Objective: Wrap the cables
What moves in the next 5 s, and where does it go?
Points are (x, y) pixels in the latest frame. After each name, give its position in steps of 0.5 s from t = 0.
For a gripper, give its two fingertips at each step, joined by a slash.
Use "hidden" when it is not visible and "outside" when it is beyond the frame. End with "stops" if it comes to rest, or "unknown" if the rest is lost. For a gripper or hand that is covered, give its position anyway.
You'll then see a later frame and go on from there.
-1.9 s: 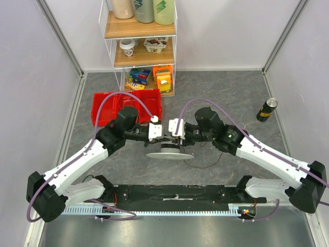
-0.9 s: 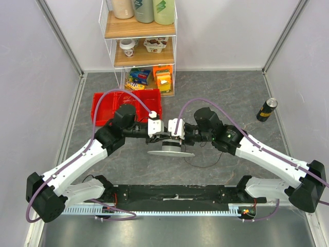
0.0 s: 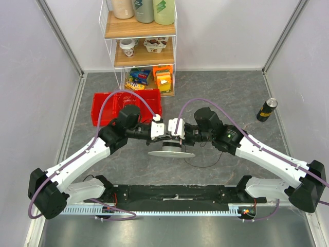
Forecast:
white cable spool: (172, 146) (172, 146) (172, 146) (166, 146) (164, 145) (163, 145) (164, 144) (160, 135) (150, 102) (132, 95) (144, 110)
thin dark cable: (200, 156) (200, 156) (200, 156) (200, 155) (200, 154) (200, 154) (200, 154) (198, 152) (177, 138) (168, 134) (171, 132)
robot's left gripper: (171, 138)/(171, 138) (171, 138)/(171, 138) (171, 137)/(171, 137) (164, 135)/(164, 135) (163, 134)/(163, 134) (164, 134)/(164, 134) (164, 133)/(164, 133) (157, 122)/(157, 122) (141, 90)/(141, 90) (119, 87)/(119, 87) (134, 102)/(134, 102)
robot's right gripper: (173, 138)/(173, 138) (172, 138)/(172, 138) (173, 138)/(173, 138) (180, 129)/(186, 114) (206, 132)/(208, 120) (206, 142)/(204, 133) (206, 144)/(204, 138) (207, 136)/(207, 136) (209, 130)/(209, 130) (203, 128)/(203, 128) (198, 113)/(198, 113)

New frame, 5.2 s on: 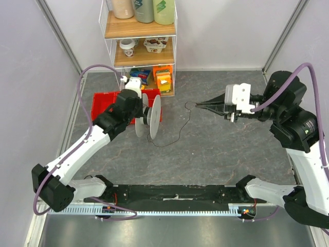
white cable spool: (148, 116) (156, 119) (160, 125) (159, 129) (157, 142) (151, 154) (154, 143) (154, 108) (141, 58) (111, 37) (103, 42)
thin dark cable: (172, 131) (178, 114) (190, 89) (202, 75) (203, 77) (203, 83) (209, 88) (210, 82) (206, 64) (181, 73) (167, 85)
robot's left gripper: (142, 105)/(142, 105) (152, 107)/(152, 107) (156, 114)/(156, 114) (157, 118)/(157, 118) (158, 133)/(158, 133) (149, 147)/(149, 147) (148, 133)/(148, 133) (146, 91)/(146, 91) (123, 43)/(123, 43) (88, 28)/(88, 28) (84, 36)/(84, 36)
robot's right gripper: (196, 104)/(196, 104) (193, 88)/(193, 88) (217, 47)/(217, 47) (239, 17)/(239, 17) (243, 6)/(243, 6) (258, 13)/(258, 13) (268, 38)/(268, 38) (263, 67)/(263, 67) (257, 76)/(257, 76) (229, 99)/(229, 99) (211, 120)/(211, 120)

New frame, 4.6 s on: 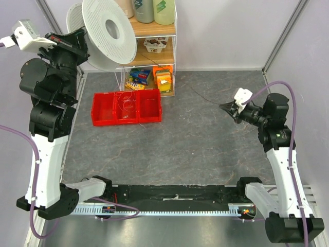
white cable spool: (101, 33) (104, 45) (102, 59) (100, 76) (115, 102) (137, 128) (145, 132) (145, 99) (145, 65) (144, 77) (152, 100)
thin dark cable: (172, 77) (165, 89) (156, 99) (148, 106) (147, 102) (156, 102) (174, 102) (171, 96) (167, 90) (150, 101) (150, 103)
robot's left gripper: (80, 28)/(80, 28) (88, 41)/(88, 41) (86, 47)/(86, 47) (87, 66)/(87, 66) (107, 92)/(107, 92) (137, 122)/(137, 122) (138, 123)/(138, 123) (142, 89)/(142, 89) (126, 52)/(126, 52) (129, 69)/(129, 69) (144, 89)/(144, 89)
robot's right gripper: (220, 106)/(220, 106) (210, 122)/(210, 122) (195, 131)/(195, 131) (182, 124)/(182, 124) (174, 96)/(174, 96) (175, 68)/(175, 68) (205, 70)/(205, 70) (206, 92)/(206, 92) (185, 113)/(185, 113) (152, 129)/(152, 129) (142, 116)/(142, 116)

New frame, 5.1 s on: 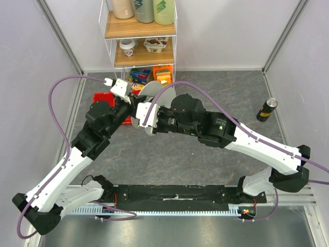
white cable spool: (153, 107) (155, 116) (156, 112) (154, 101) (152, 94) (150, 95) (152, 108) (156, 121) (164, 133) (170, 138) (175, 137)
thin dark cable: (150, 105) (152, 113) (153, 110) (151, 100) (149, 93) (149, 95) (152, 108) (157, 121) (164, 133) (170, 137) (175, 136)
robot's left gripper: (145, 95)/(145, 95) (148, 107)/(148, 107) (148, 103)/(148, 103) (145, 96)/(145, 96) (143, 88)/(143, 88) (144, 94)/(144, 94) (150, 111)/(150, 111) (153, 122)/(153, 122) (159, 128)/(159, 128) (168, 133)/(168, 133) (175, 133)/(175, 133)
robot's right gripper: (144, 117)/(144, 117) (152, 125)/(152, 125) (154, 122)/(154, 122) (153, 115)/(153, 115) (154, 106)/(154, 106) (152, 104)/(152, 104) (159, 109)/(159, 109) (166, 119)/(166, 119) (174, 126)/(174, 126) (182, 136)/(182, 136) (186, 135)/(186, 135)

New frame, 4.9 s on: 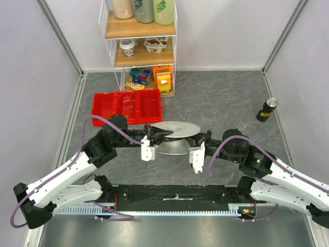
white cable spool: (174, 138) (183, 129) (183, 116) (184, 105) (186, 103) stops
thin dark cable: (174, 137) (182, 129) (182, 116) (183, 106) (184, 104) stops
robot's left gripper: (173, 134)/(173, 134) (185, 130)/(185, 130) (190, 119)/(190, 119) (188, 112)/(188, 112) (189, 112)/(189, 118) (186, 117)/(185, 124) (184, 119)/(184, 127) (184, 119)/(183, 127) (183, 122)/(182, 129) (179, 120)/(179, 128) (163, 105)/(169, 123)
robot's right gripper: (184, 135)/(184, 135) (194, 129)/(194, 129) (197, 118)/(197, 118) (195, 111)/(195, 111) (198, 109)/(198, 109) (199, 109)/(200, 108) (200, 110)/(201, 108) (199, 115)/(200, 112) (199, 119)/(201, 114) (199, 129)/(203, 118) (205, 110)/(214, 95)

